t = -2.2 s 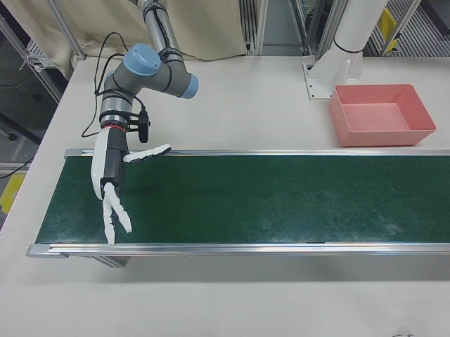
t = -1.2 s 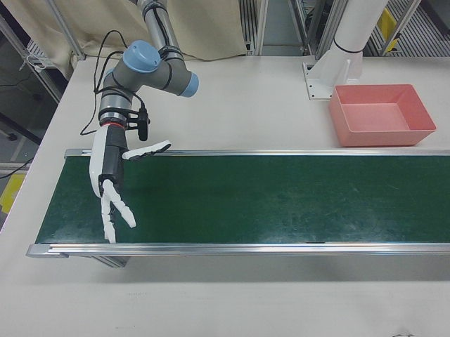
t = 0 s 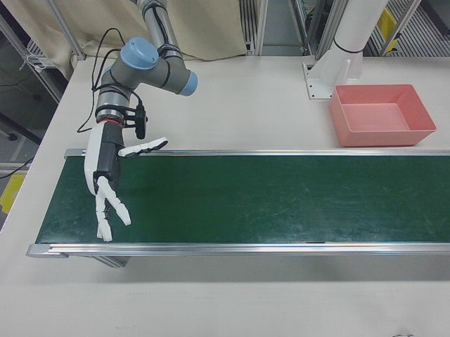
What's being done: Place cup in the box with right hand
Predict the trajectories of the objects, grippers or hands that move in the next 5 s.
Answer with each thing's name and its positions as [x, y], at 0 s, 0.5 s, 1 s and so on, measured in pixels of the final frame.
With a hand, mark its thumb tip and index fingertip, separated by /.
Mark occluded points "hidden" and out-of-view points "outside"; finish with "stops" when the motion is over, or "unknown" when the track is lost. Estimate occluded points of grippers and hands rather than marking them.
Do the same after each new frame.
five-fingered robot hand: [167, 141]/[129, 224] [166, 140]/[129, 222] [166, 139]/[130, 220] [166, 138]/[131, 218] [166, 138]/[131, 218] [168, 141]/[135, 216] [169, 144]/[139, 214] stops

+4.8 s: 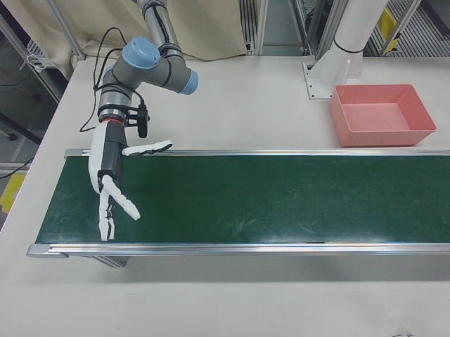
blue plastic cup: hidden hidden hidden [442, 185] [421, 185] [401, 185] [380, 185] [358, 185] [338, 185] [317, 185] [296, 185]
five-fingered robot hand: [171, 144]/[138, 218] [172, 144]/[146, 209] [172, 143]/[153, 200] [173, 143]/[160, 193] [172, 145]/[153, 205] [172, 146]/[139, 213] [171, 147]/[126, 219] [173, 148]/[129, 220] [180, 149]/[152, 214] [189, 151]/[169, 216] [201, 152]/[182, 222]

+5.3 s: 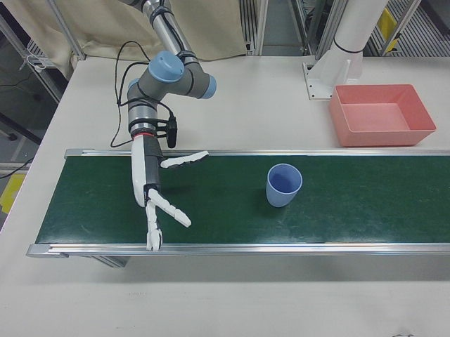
blue plastic cup: [284, 185] [262, 185] [240, 185] [224, 184] [213, 183] [219, 178] [255, 151] [303, 117] [377, 73] [373, 69] [371, 67]
five-fingered robot hand: [207, 153]/[189, 225] [221, 153]/[209, 217] [235, 153]/[228, 210] [239, 153]/[235, 207] [237, 155]/[233, 208] [244, 159]/[238, 200] [278, 130]/[283, 169] [324, 96]/[339, 130] [393, 49]/[413, 73] [389, 44]/[413, 71] [385, 40]/[414, 70]

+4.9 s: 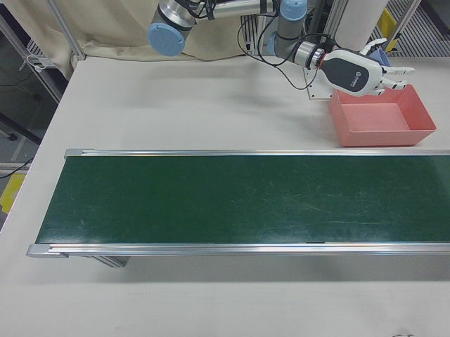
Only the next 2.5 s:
blue plastic cup: [371, 67] [374, 69] [384, 92] [395, 115] [401, 129] [401, 129]
five-fingered robot hand: [385, 40]/[413, 70] [381, 42]/[419, 67] [371, 48]/[404, 72] [361, 54]/[389, 76] [316, 80]/[325, 103] [217, 135]/[186, 162]

